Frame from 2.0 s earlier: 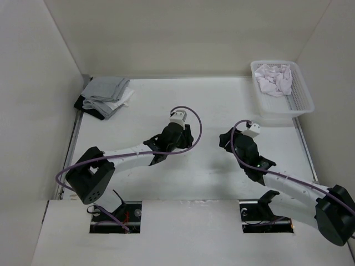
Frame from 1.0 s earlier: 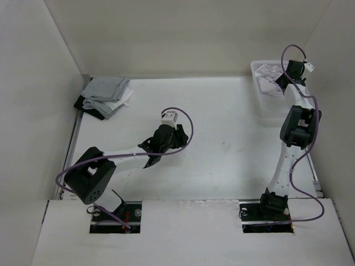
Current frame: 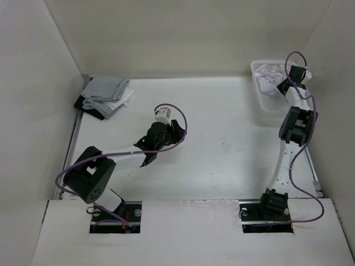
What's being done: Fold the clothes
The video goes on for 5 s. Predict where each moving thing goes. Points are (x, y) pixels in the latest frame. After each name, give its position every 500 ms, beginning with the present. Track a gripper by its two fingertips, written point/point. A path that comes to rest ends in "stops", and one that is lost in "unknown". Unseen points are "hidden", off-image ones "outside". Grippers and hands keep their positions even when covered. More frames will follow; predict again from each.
white tank top: (275, 79) (296, 59) (210, 119) (198, 131) (191, 141) (186, 148) (183, 147) (182, 154) (180, 150) (179, 146) (178, 146)
robot's left gripper: (179, 131)/(186, 131) (178, 130)/(185, 130) (152, 120)/(158, 117) (144, 136)/(149, 134) (155, 169)/(161, 169) (159, 175)/(161, 175) (156, 158)/(157, 158) (139, 140)/(140, 140) (138, 142)/(139, 141) (141, 148)/(143, 147) (145, 149)/(146, 148)
robot's right gripper: (282, 90)/(282, 90) (294, 28)/(294, 28) (229, 67)/(229, 67) (213, 125)/(214, 126) (211, 155)/(214, 156) (210, 157)/(215, 158) (207, 152)/(208, 152) (211, 149)/(211, 149) (213, 127)/(219, 130) (205, 166)/(210, 167) (204, 165)/(208, 166)

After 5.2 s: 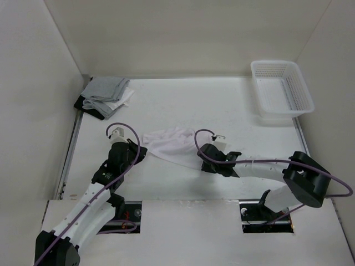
white tank top: (178, 146) (180, 131) (182, 117) (174, 117) (175, 100) (181, 52) (184, 104) (185, 141) (187, 132) (189, 120) (189, 120)
robot's left gripper: (144, 149)/(146, 148) (144, 147)/(146, 146) (113, 98)/(114, 98) (82, 69)/(82, 68) (126, 58)/(127, 57) (107, 27)/(109, 25) (136, 131)/(137, 130) (135, 157)/(136, 156) (148, 98)/(149, 97) (147, 113)/(151, 110) (145, 143)/(150, 139)
robot's right gripper: (203, 166)/(206, 166) (210, 164)/(210, 164) (252, 107)/(252, 107) (257, 70)/(257, 70) (223, 49)/(223, 49) (251, 25)/(251, 25) (227, 143)/(227, 143) (216, 187)/(216, 187) (224, 109)/(224, 109) (223, 109)/(226, 111) (215, 140)/(217, 141)

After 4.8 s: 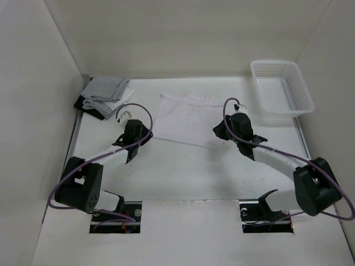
white tank top: (189, 120) (189, 120) (188, 120) (184, 122) (183, 125) (180, 145) (182, 168) (181, 150) (181, 158) (183, 159) (183, 161)
robot's left gripper: (146, 135)/(151, 131) (148, 139)/(152, 135) (149, 136)/(150, 135) (146, 140)/(147, 139) (146, 141)/(147, 140) (125, 125)/(125, 125) (139, 131)/(140, 130) (142, 119)/(143, 118) (137, 145)/(138, 144) (143, 166)/(144, 165) (137, 167)/(140, 164)
robot's right gripper: (214, 128)/(214, 128) (217, 146)/(220, 147) (220, 146)/(225, 149) (217, 147)/(221, 149) (216, 148)/(216, 148) (232, 145)/(232, 145) (228, 133)/(228, 133) (219, 121)/(219, 121) (222, 154)/(222, 154) (222, 162)/(222, 162) (220, 166)/(226, 170)

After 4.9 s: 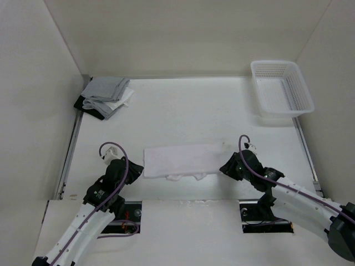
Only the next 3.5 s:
white tank top: (183, 161) (183, 161) (185, 161) (197, 159) (193, 160) stops
robot's left gripper: (138, 170)/(142, 167) (147, 164)/(151, 161) (152, 150)/(156, 148) (158, 147)/(161, 145) (155, 142)/(159, 140) (148, 140)/(152, 137) (159, 150)/(164, 148) (149, 152)/(158, 149)
robot's right gripper: (220, 169)/(224, 171) (219, 159)/(224, 162) (216, 161)/(216, 161) (234, 147)/(234, 147) (193, 151)/(193, 151) (177, 158)/(179, 157) (210, 152)/(215, 153) (234, 146)/(241, 151)

